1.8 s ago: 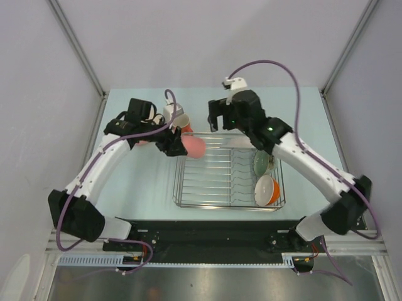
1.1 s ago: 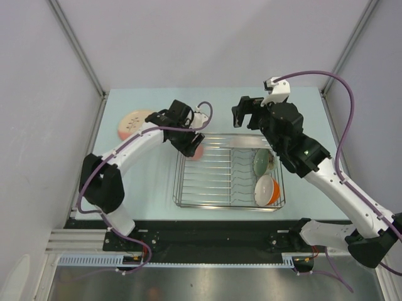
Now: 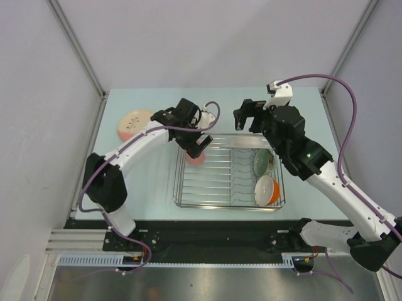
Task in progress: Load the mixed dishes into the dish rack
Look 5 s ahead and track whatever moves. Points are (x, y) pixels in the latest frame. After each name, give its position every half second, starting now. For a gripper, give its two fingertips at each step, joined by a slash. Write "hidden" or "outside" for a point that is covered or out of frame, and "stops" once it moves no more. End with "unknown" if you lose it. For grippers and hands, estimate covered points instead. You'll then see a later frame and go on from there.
cream and pink plate: (139, 128) (139, 128) (139, 128) (139, 128) (139, 128) (139, 128) (139, 128) (140, 129) (141, 136) (141, 152) (140, 163)
robot's left gripper: (185, 141)/(199, 156) (144, 119)/(164, 130) (125, 139)/(145, 141) (125, 136)/(144, 136) (127, 141)/(145, 141) (126, 140)/(144, 141) (127, 138)/(144, 139) (127, 140)/(142, 143) (128, 148)/(141, 152) (130, 164)/(142, 168) (125, 174)/(138, 180)
robot's right gripper: (235, 111)/(260, 109) (221, 119)/(245, 116) (201, 129)/(224, 120) (182, 146)/(203, 134) (182, 145)/(204, 133) (182, 145)/(204, 133) (184, 147)/(206, 135) (186, 144)/(207, 134) (187, 144)/(209, 133) (183, 148)/(204, 137) (160, 163)/(179, 150)

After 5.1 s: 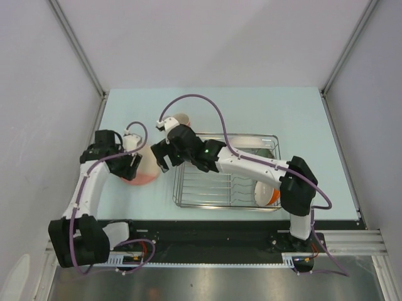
robot's left gripper: (121, 170)/(135, 176) (106, 171)/(119, 172) (108, 167)/(120, 167) (111, 167)/(122, 167) (113, 167)/(123, 166) (114, 166)/(124, 166) (115, 165)/(124, 166) (115, 162)/(125, 163) (116, 162)/(127, 164) (119, 160)/(128, 161) (126, 158)/(135, 159)
robot's right gripper: (159, 163)/(177, 150) (140, 150)/(158, 141) (150, 160)/(168, 151) (150, 161)/(167, 154) (144, 160)/(161, 157) (142, 162)/(159, 159) (142, 161)/(158, 159) (144, 161)/(157, 161) stops

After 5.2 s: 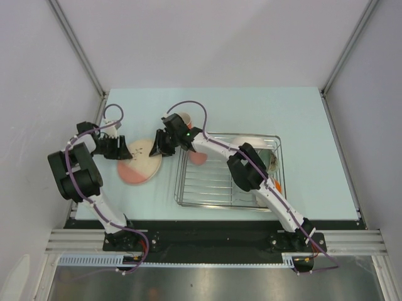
cream and pink plate: (139, 162) (139, 161) (130, 169) (132, 158) (161, 134) (200, 123) (233, 146) (245, 167) hidden hidden hidden
robot's left gripper: (126, 157)/(135, 158) (124, 157)/(133, 158) (112, 167)/(122, 166) (112, 156)/(123, 154) (113, 137)/(121, 137) (120, 145)/(124, 143) (144, 155)/(157, 157) (136, 146)/(152, 148) stops
robot's right gripper: (149, 157)/(154, 158) (149, 154)/(151, 154) (139, 161)/(141, 161) (138, 150)/(140, 148) (154, 129)/(156, 127) (208, 107)/(211, 105) (249, 144)/(250, 140) (252, 161)/(253, 158) (246, 165)/(246, 161) (243, 167)/(243, 164) (242, 169)/(242, 166)

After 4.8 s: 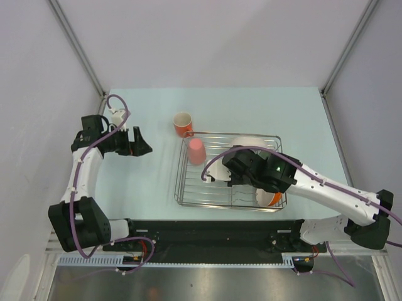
orange mug: (183, 124) (183, 124) (183, 124) (183, 124) (183, 124) (183, 124) (183, 124) (183, 124) (183, 124) (183, 125) (183, 114)
robot's left gripper: (136, 148)/(152, 149) (135, 149)/(151, 150) (134, 149)/(149, 150) (134, 150)/(149, 151) (134, 148)/(149, 149) (140, 139)/(156, 141) (159, 106)/(177, 109) (164, 110)/(181, 112) (173, 122)/(184, 125) (178, 122)/(179, 123) (176, 113)/(177, 113)
robot's right gripper: (242, 169)/(243, 166) (238, 171)/(238, 168) (238, 171)/(238, 168) (237, 177)/(239, 162) (233, 178)/(237, 154) (223, 167)/(235, 142) (219, 142)/(243, 125) (227, 135)/(252, 122) (228, 135)/(253, 122) (228, 136)/(253, 124) (226, 143)/(249, 131)

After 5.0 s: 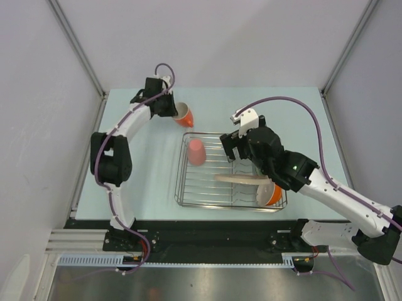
orange mug: (183, 115) (190, 97) (190, 91) (187, 95) (185, 96) (183, 96) (180, 96) (184, 95) (185, 105) (185, 142) (188, 168)
robot's left gripper: (176, 113)/(177, 113) (185, 77)/(186, 77) (182, 81)/(183, 81) (180, 92)/(181, 92) (179, 90)/(180, 90) (177, 91)/(177, 91) (174, 91)/(175, 91) (169, 102)/(181, 106) (158, 117)/(173, 127) (142, 129)/(160, 134) (138, 135)/(157, 141)
robot's right gripper: (226, 143)/(249, 131) (212, 131)/(228, 128) (194, 122)/(188, 131) (197, 112)/(188, 121) (190, 104)/(182, 116) (181, 101)/(175, 110) (176, 106)/(175, 108) (177, 113)/(176, 115) (196, 100)/(196, 100) (191, 176)/(192, 174) (198, 180)/(200, 178)

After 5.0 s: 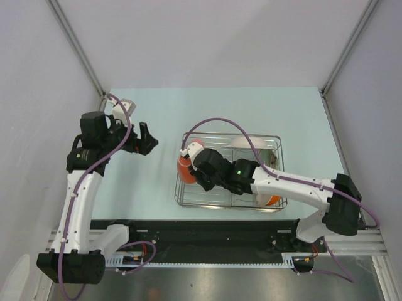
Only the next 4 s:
orange mug: (188, 169) (188, 172) hidden hidden hidden (195, 183) stops
robot's right gripper: (198, 180)/(200, 178) (199, 182)/(201, 180) (201, 182)/(203, 181) (201, 187)/(203, 186) (200, 195)/(209, 186) (197, 198)/(212, 182) (183, 197)/(200, 180) (205, 142)/(229, 131) (229, 135)/(255, 128)

